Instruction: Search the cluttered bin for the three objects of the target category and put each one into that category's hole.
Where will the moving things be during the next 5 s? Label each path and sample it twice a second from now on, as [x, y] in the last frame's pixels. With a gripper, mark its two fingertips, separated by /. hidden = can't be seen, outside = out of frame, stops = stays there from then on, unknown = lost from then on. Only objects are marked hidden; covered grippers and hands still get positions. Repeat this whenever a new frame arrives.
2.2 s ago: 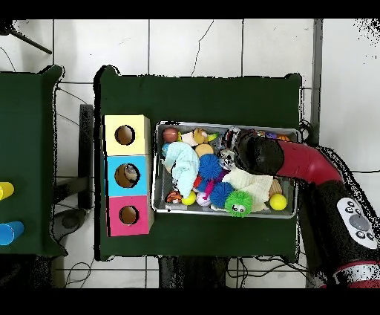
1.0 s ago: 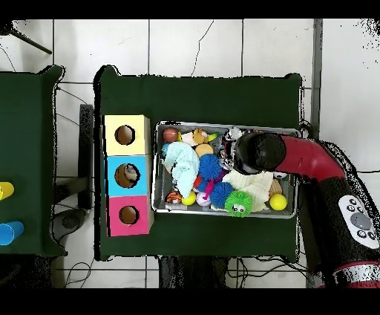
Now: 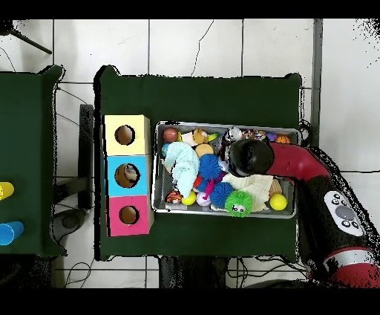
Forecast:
gripper: [228, 151]/[239, 152] [231, 146]/[242, 147] [234, 141]/[245, 142] [235, 141]/[246, 142] [235, 140]/[246, 141] [234, 139]/[245, 141] [233, 140]/[244, 142] [228, 140]/[238, 142] [229, 139]/[239, 141] [228, 142]/[238, 144] [227, 153]/[238, 155]

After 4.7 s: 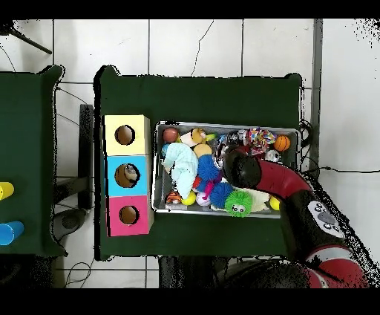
polka-dot cloth: [261, 138] [262, 138] [262, 138] [259, 136] [252, 131] [246, 122] [245, 121] [230, 111] [229, 108] stops
gripper: [227, 144]/[237, 147] [229, 152]/[240, 154] [242, 145]/[253, 148] [240, 135]/[250, 139] [231, 130]/[242, 134] [231, 122]/[242, 125] [231, 123]/[242, 127] [226, 130]/[238, 134] [227, 127]/[239, 131] [229, 124]/[239, 129] [226, 125]/[237, 130]

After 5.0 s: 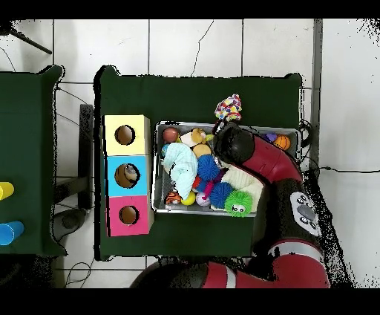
gripper: [226, 125]/[237, 130] [224, 127]/[234, 132] [224, 127]/[234, 133] [224, 128]/[234, 133] [222, 129]/[232, 135] [217, 139]/[226, 144] [216, 143]/[226, 148] [224, 138]/[234, 143] [225, 136]/[235, 141] [225, 138]/[232, 142] [225, 139]/[231, 142]

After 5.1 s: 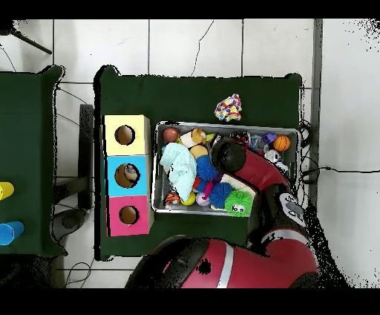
gripper: [224, 140]/[231, 143] [221, 140]/[228, 143] [218, 136]/[225, 139] [213, 136]/[221, 139] [195, 133]/[204, 135] [179, 142]/[188, 146] [171, 156]/[179, 160] [157, 162]/[165, 167] [146, 164]/[154, 169] [143, 163]/[151, 168] [141, 166]/[149, 171]

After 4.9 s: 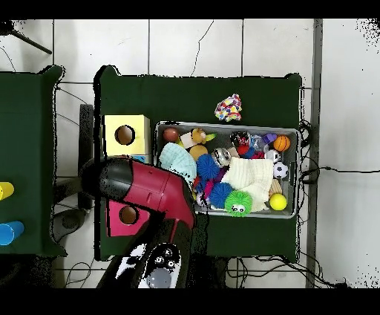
gripper: [141, 166]/[148, 170] [143, 173]/[150, 178] [142, 174]/[152, 181] [142, 175]/[152, 182] [139, 176]/[150, 184] [134, 170]/[144, 178] [131, 164]/[141, 173] [163, 156]/[174, 163] [208, 149]/[218, 157] [238, 150]/[248, 157] [245, 142]/[256, 149]

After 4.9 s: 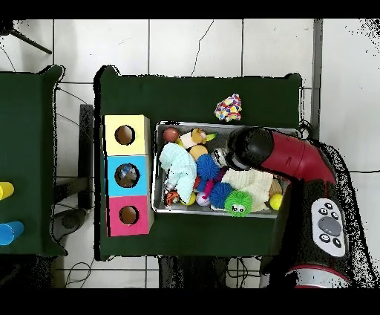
gripper: [244, 145]/[255, 152] [247, 140]/[257, 146] [246, 144]/[256, 150] [245, 143]/[255, 148] [247, 139]/[257, 144] [251, 135]/[261, 141] [252, 137]/[262, 142] [251, 135]/[261, 140] [254, 135]/[264, 140] stops

